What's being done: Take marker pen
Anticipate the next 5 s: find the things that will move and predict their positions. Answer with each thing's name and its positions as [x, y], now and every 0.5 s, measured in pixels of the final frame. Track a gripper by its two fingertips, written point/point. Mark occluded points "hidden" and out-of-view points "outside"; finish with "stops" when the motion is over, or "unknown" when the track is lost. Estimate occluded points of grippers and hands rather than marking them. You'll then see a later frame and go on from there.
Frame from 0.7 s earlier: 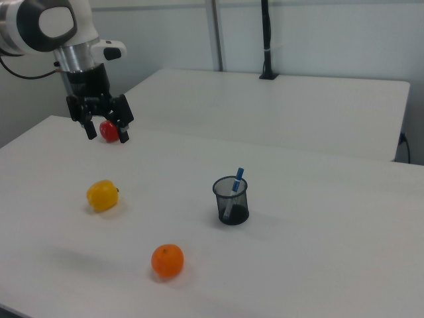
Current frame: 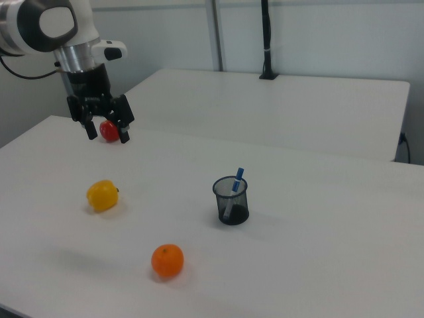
blue and white marker pen: [233, 193] [233, 193] [233, 193] [233, 193] [233, 193] [233, 194] [234, 194] [234, 195] [235, 185] [238, 170] [228, 144]
gripper: [125, 141]/[96, 138] [153, 149]/[122, 145] [202, 146]/[172, 141] [233, 148]/[206, 141] [247, 161]/[222, 153] [251, 172]/[233, 164] [250, 174]/[238, 170] [248, 178]/[238, 174] [246, 174]/[241, 173] [246, 148]/[242, 147] [238, 121]/[233, 119]

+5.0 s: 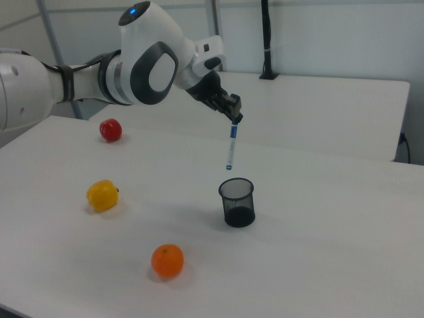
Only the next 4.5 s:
blue and white marker pen: [233, 142] [172, 160] [120, 177] [110, 192] [116, 206] [122, 219] [123, 219] [124, 220] stops
gripper: [240, 120]/[235, 119] [182, 138]/[178, 137] [131, 156]/[127, 155] [124, 175]/[119, 174] [130, 186]/[126, 185] [133, 186]/[123, 183] [140, 181]/[116, 176] [135, 153]/[110, 149] [130, 136]/[102, 133] [129, 137]/[101, 133]

